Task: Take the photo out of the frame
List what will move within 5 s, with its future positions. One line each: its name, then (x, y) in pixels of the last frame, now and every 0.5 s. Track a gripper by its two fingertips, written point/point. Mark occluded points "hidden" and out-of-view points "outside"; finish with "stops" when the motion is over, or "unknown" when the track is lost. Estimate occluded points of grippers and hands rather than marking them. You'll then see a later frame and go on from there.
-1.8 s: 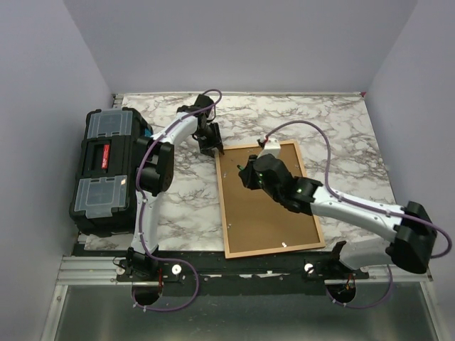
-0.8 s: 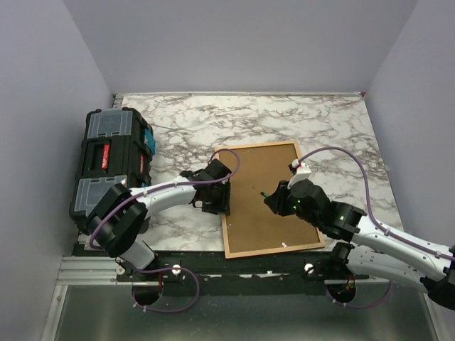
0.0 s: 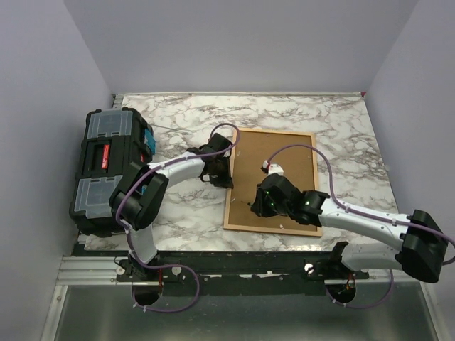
wooden picture frame: (274, 178) (274, 177) (274, 177) (274, 177) (274, 177) (274, 177) (274, 177) (274, 177) (277, 173) (279, 163) (277, 163)
small green-handled screwdriver: (252, 205) (240, 193) (241, 193) (241, 196) (242, 201) (244, 205) (254, 192) (273, 192) stops
robot's left gripper: (229, 186)/(231, 185) (229, 183)/(232, 183) (229, 183)/(232, 183) (229, 183)/(232, 183) (229, 183)/(231, 183) (229, 183)/(231, 183) (222, 183)/(236, 181) (221, 206)/(235, 208) (230, 198)/(231, 198) (215, 172)/(224, 175) (202, 182)/(219, 178)
robot's right gripper: (253, 208)/(257, 207) (239, 194)/(243, 193) (242, 197)/(246, 196) (240, 199)/(244, 199) (241, 205)/(245, 205) (245, 212)/(249, 211) (256, 198)/(260, 197) (274, 199)/(278, 199) stops

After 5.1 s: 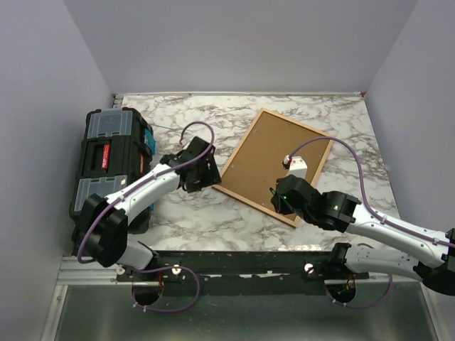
wooden picture frame: (277, 163) (277, 163) (277, 163) (280, 164) (280, 172) (282, 174) stops
small green-handled screwdriver: (273, 191) (273, 191) (273, 191) (271, 194) (256, 204) (242, 200) (240, 191) (239, 189) (240, 193) (242, 197) (243, 199)
robot's left gripper: (202, 189)/(219, 183) (230, 213)/(243, 194) (241, 207)/(248, 193) (234, 189)/(236, 188) (224, 178)/(226, 177) (226, 173)/(228, 172) (226, 173)/(228, 172) (226, 173)/(228, 172) (226, 173)/(228, 172) (226, 172)/(228, 171) (221, 170)/(234, 166)
robot's right gripper: (274, 199)/(278, 199) (274, 199)/(278, 198) (274, 199)/(278, 198) (272, 203)/(277, 202) (256, 212)/(260, 211) (244, 209)/(247, 207) (241, 197)/(245, 196) (239, 199)/(243, 198) (242, 205)/(246, 204) (246, 211)/(250, 210) (250, 206)/(254, 204)

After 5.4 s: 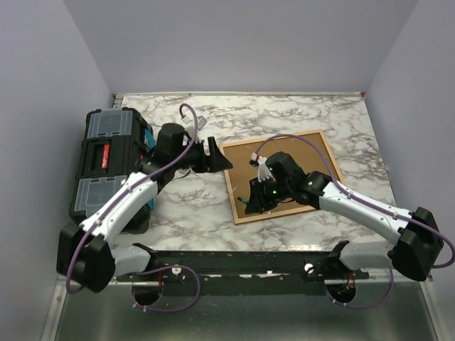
small green-handled screwdriver: (244, 201) (238, 211) (232, 222) (232, 210) (235, 198) (237, 194) (239, 190) (243, 182) (245, 179) (243, 179) (240, 180)
robot's left gripper: (219, 165)/(232, 165) (228, 206)/(234, 218) (231, 228)/(232, 229) (232, 217)/(232, 218) (237, 204)/(238, 205) (240, 200)/(240, 201) (225, 189)/(236, 195) (197, 183)/(215, 183) (207, 190)/(224, 187) stops
robot's right gripper: (246, 212)/(249, 210) (236, 226)/(236, 224) (238, 230)/(238, 228) (233, 215)/(240, 205) (237, 191)/(240, 192) (238, 186)/(238, 187) (241, 184)/(242, 184) (245, 172)/(248, 172) (246, 171)/(250, 171) (243, 172)/(247, 172) (240, 172)/(244, 172)

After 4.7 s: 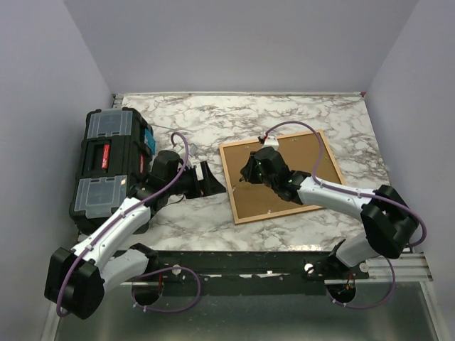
small green-handled screwdriver: (242, 179) (240, 181) (239, 184) (239, 186) (239, 187) (240, 190) (242, 191) (243, 188) (240, 188) stops
robot's left gripper: (210, 191)/(225, 189) (211, 191)/(226, 189) (211, 191)/(226, 189) (216, 186)/(226, 181) (223, 180)/(228, 177) (224, 178)/(227, 177) (224, 178)/(227, 176) (217, 178)/(228, 175) (222, 176)/(227, 175) stops
robot's right gripper: (243, 171)/(246, 171) (239, 173)/(243, 173) (239, 179)/(243, 178) (239, 180)/(243, 180) (239, 180)/(243, 180) (239, 185)/(243, 184) (245, 188)/(249, 188) (242, 182)/(246, 181) (239, 180)/(243, 179) stops

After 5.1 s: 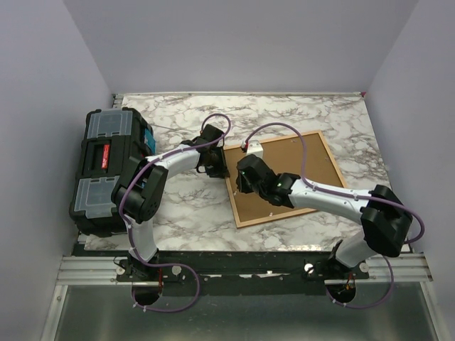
wooden picture frame: (283, 176) (283, 176) (283, 176) (286, 177) (282, 173) (275, 167) (275, 167) (275, 167) (274, 168) (265, 163) (266, 177)
small green-handled screwdriver: (239, 188) (251, 188) (272, 187) (279, 190) (279, 191) (278, 192) (278, 191) (279, 191) (279, 190) (272, 196) (262, 196)
robot's left gripper: (223, 176)/(227, 175) (218, 177)/(228, 175) (220, 203)/(234, 200) (235, 210)/(240, 210) (222, 186)/(223, 186) (197, 173)/(215, 171) (217, 207)/(231, 191) (232, 205)/(239, 188) (236, 196)/(238, 192) (215, 176)/(219, 174) (215, 169)/(219, 168)
robot's right gripper: (238, 181)/(242, 180) (244, 181)/(248, 180) (275, 182)/(279, 181) (281, 184)/(285, 184) (280, 185)/(284, 185) (278, 186)/(282, 186) (278, 185)/(283, 185) (280, 184)/(284, 184) (281, 184)/(285, 184) (273, 190)/(277, 189) (262, 190)/(265, 189)

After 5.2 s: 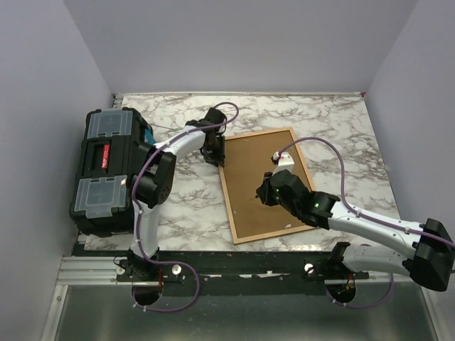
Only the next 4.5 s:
small green-handled screwdriver: (258, 196) (248, 195) (242, 198) (238, 201) (237, 205) (237, 205) (237, 205) (237, 204) (237, 188) (234, 165)
robot's left gripper: (219, 165)/(223, 165) (215, 163)/(229, 161) (214, 189)/(226, 185) (222, 201)/(233, 196) (225, 198)/(228, 197) (225, 198)/(227, 197) (226, 197)/(227, 197) (226, 198)/(227, 197) (223, 198)/(228, 197) (223, 194)/(227, 192)
robot's right gripper: (259, 190)/(262, 189) (248, 188)/(252, 187) (242, 191)/(245, 190) (238, 192)/(241, 191) (236, 198)/(240, 197) (236, 199)/(240, 197) (234, 196)/(238, 195) (235, 194)/(239, 192) (236, 179)/(240, 178) (234, 156)/(238, 155)

